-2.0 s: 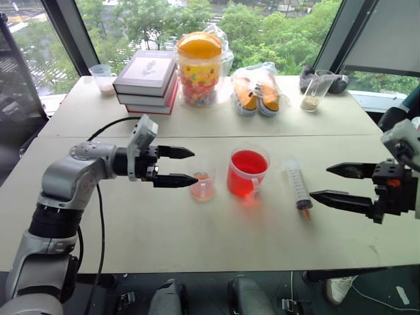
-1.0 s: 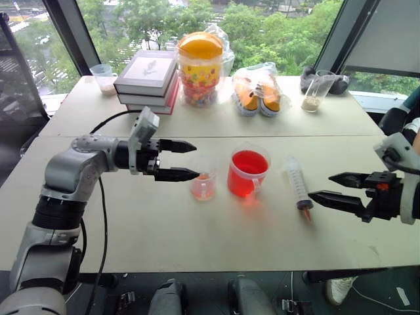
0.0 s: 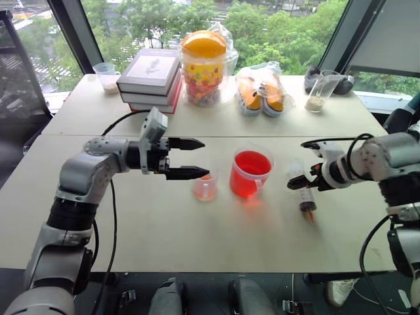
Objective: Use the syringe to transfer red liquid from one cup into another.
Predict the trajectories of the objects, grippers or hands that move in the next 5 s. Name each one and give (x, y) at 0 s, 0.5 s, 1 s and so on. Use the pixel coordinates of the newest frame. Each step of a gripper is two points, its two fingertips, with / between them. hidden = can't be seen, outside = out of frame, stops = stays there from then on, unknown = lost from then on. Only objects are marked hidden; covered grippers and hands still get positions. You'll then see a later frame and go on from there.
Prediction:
clear syringe with orange tip: (301, 187) (309, 148) (308, 91) (272, 104) (257, 131) (253, 137) (254, 137) (256, 138) (259, 136) (260, 136) (259, 132)
left gripper: (205, 145)/(210, 172) (205, 143)/(210, 170) (207, 139)/(211, 167) (214, 130)/(217, 157) (230, 112)/(233, 141) (248, 102)/(249, 131) (261, 110)/(261, 132) (271, 112)/(272, 116) (274, 107)/(275, 111) (275, 104)/(276, 107) (273, 96)/(276, 103)
right gripper: (289, 181)/(287, 186) (298, 144)/(295, 147) (299, 82)/(293, 84) (280, 96)/(257, 99) (267, 123)/(243, 127) (262, 129)/(239, 135) (263, 130)/(240, 136) (265, 131)/(242, 136) stops

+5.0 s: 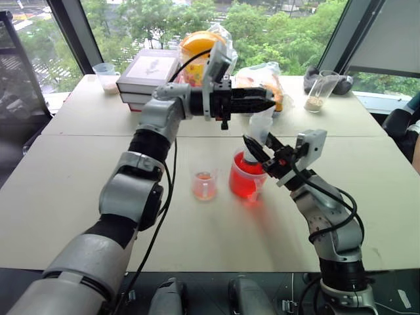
clear syringe with orange tip: (259, 132) (257, 128) (241, 127) (222, 125) (212, 133) (212, 138) (211, 140) (211, 139) (206, 138) (206, 135) (207, 130)
left gripper: (273, 96)/(276, 103) (258, 86)/(261, 117) (228, 95)/(232, 123) (200, 101)/(206, 128) (183, 99)/(191, 125) (201, 77)/(209, 104) (211, 86)/(214, 110) (218, 97)/(219, 104) (214, 99)/(216, 103) (208, 102)/(210, 112) (200, 105)/(202, 126)
right gripper: (266, 131)/(243, 135) (265, 124)/(241, 129) (249, 123)/(226, 129) (230, 122)/(208, 128) (219, 129)/(197, 136) (218, 134)/(197, 143) (217, 136)/(196, 145) (218, 135)/(197, 143) (213, 130)/(192, 139) (213, 126)/(191, 134) (215, 121)/(192, 129)

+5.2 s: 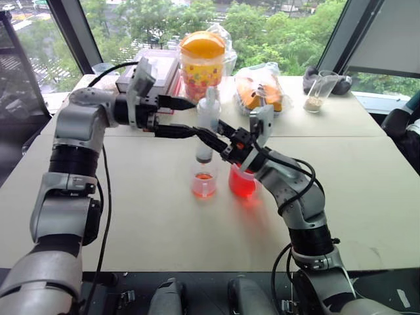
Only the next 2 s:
clear syringe with orange tip: (207, 128) (212, 117) (290, 109) (305, 140) (298, 181)
left gripper: (196, 106)/(199, 132) (186, 119)/(189, 144) (195, 128)/(197, 153) (197, 133)/(199, 158) (198, 137)/(199, 162)
right gripper: (215, 119)/(193, 127) (220, 109)/(198, 117) (284, 100)/(277, 103) (294, 130)/(291, 132) (287, 169)/(285, 172)

